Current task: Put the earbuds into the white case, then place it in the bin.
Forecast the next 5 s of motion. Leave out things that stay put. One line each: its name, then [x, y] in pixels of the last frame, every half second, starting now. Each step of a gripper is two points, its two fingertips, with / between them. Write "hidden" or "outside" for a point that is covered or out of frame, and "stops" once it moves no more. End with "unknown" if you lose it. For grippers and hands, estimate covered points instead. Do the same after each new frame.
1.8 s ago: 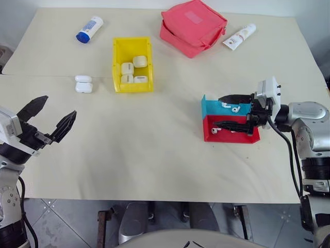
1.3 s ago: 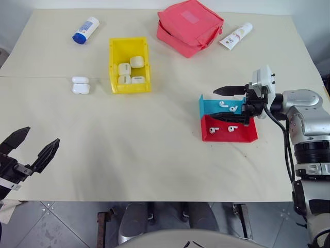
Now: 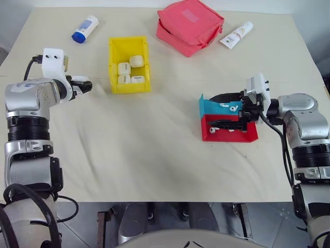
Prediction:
white earbud charging case: [80, 85] [81, 85] [81, 84] [81, 92] [84, 113] [89, 122] [91, 121] [91, 122] [91, 124] [124, 108] [167, 101]
left gripper: [86, 88]/[92, 85] [88, 88]/[92, 87] [88, 89]/[92, 89] [88, 96]/[91, 97] [92, 117]/[97, 119] [97, 125]/[102, 128] [99, 123]/[104, 125] [98, 124]/[102, 127] [97, 125]/[101, 128] [124, 105]/[134, 116] [164, 94]/[176, 114]
right gripper: [209, 100]/[207, 122] [211, 99]/[208, 122] [211, 99]/[209, 122] [211, 99]/[209, 122] [210, 99]/[207, 122] [208, 100]/[206, 123] [208, 101]/[206, 123] [208, 100]/[206, 123] [208, 100]/[206, 123] [209, 99]/[206, 122] [222, 103]/[216, 128]

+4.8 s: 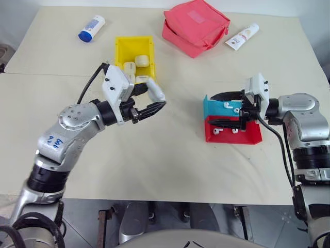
white earbud charging case: [156, 91] [183, 117] [195, 129] [195, 133] [194, 136] [191, 137] [190, 138] [190, 137] [186, 135] [190, 122] [186, 122]
white earbud: [237, 130] [239, 131] [240, 131] [240, 131] [240, 131] [240, 131] [240, 131] [239, 130] [227, 108] [197, 109] [190, 114]
left gripper: [151, 85]/[166, 102] [183, 106]/[191, 132] [197, 118]/[201, 145] [198, 122]/[201, 149] [197, 124]/[200, 151] [194, 125]/[198, 152] [193, 126]/[197, 153] [193, 125]/[197, 152] [190, 123]/[193, 150] [192, 110]/[197, 138] [189, 110]/[195, 138]
right gripper: [210, 98]/[207, 121] [240, 112]/[230, 137] [252, 128]/[244, 151] [256, 136]/[252, 150] [250, 134]/[248, 143] [242, 131]/[240, 137] [240, 129]/[239, 136] [239, 129]/[238, 132] [224, 103]/[222, 112] [194, 103]/[192, 113] [187, 107]/[185, 118]

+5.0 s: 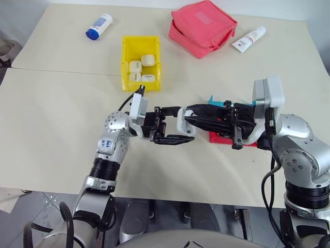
white earbud charging case: [186, 122] [188, 125] [187, 125] [183, 120] [178, 109] [175, 107] [172, 104] [183, 116] [183, 120] [181, 119] [179, 118]
white earbud: [190, 114] [192, 118] [192, 119] [187, 114] [181, 103] [177, 100] [175, 98] [185, 110] [186, 113] [184, 112] [182, 111]
white earbud: hidden hidden [232, 106] hidden [233, 107] [233, 107] [232, 107] [232, 107] [230, 106] [226, 104] [222, 101]
left gripper: [189, 110]/[195, 138] [189, 113]/[195, 141] [189, 114]/[195, 141] [185, 109]/[190, 136] [179, 99]/[186, 124] [177, 96]/[184, 121] [174, 94]/[181, 118] [185, 105]/[191, 131] [185, 108]/[192, 134] [183, 108]/[189, 133] [181, 107]/[187, 132]
right gripper: [187, 107]/[185, 118] [189, 112]/[187, 122] [190, 113]/[189, 124] [191, 107]/[189, 126] [209, 104]/[205, 122] [240, 105]/[233, 120] [258, 101]/[248, 115] [241, 99]/[234, 109] [233, 101]/[228, 110] [227, 100]/[223, 108] [221, 98]/[218, 105]

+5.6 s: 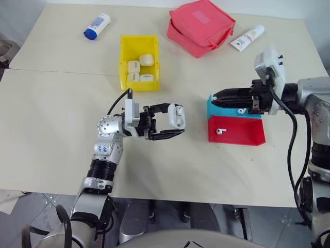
white earbud charging case: [177, 116] [178, 112] [180, 111] [183, 110] [180, 112] [179, 115] [177, 117] [177, 116] [178, 114] [171, 98] [153, 77]
white earbud: [179, 110] [181, 107] [184, 106] [187, 104] [185, 107] [183, 110] [180, 111] hidden hidden hidden hidden
white earbud: [216, 98] [205, 103] [197, 109] [189, 115] [186, 119] [183, 121] [180, 122] hidden hidden hidden hidden
left gripper: [178, 106]/[185, 130] [180, 103]/[186, 127] [183, 102]/[188, 127] [186, 100]/[191, 126] [184, 103]/[188, 129] [182, 105]/[186, 132] [179, 107]/[183, 132] [178, 106]/[181, 129] [179, 102]/[180, 125] [170, 87]/[175, 110] [151, 67]/[161, 87]
right gripper: [213, 95]/[211, 102] [202, 98]/[200, 107] [194, 104]/[192, 113] [186, 110]/[184, 119] [183, 113]/[180, 125] [182, 114]/[178, 130] [185, 102]/[181, 117] [188, 100]/[184, 111] [188, 109]/[188, 112] [212, 91]/[209, 100] [226, 100]/[216, 127]

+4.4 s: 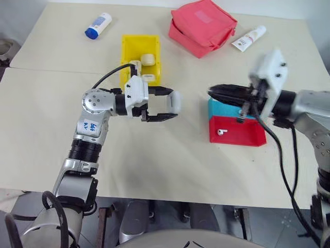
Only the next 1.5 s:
white earbud charging case: [174, 102] [157, 80] [136, 65] [142, 67]
left gripper: [174, 91]/[178, 114] [155, 71]/[163, 91] [137, 51]/[153, 72] [121, 59]/[137, 85]
right gripper: [209, 88]/[208, 92] [225, 101]/[215, 129] [229, 94]/[218, 120] [232, 96]/[223, 121]

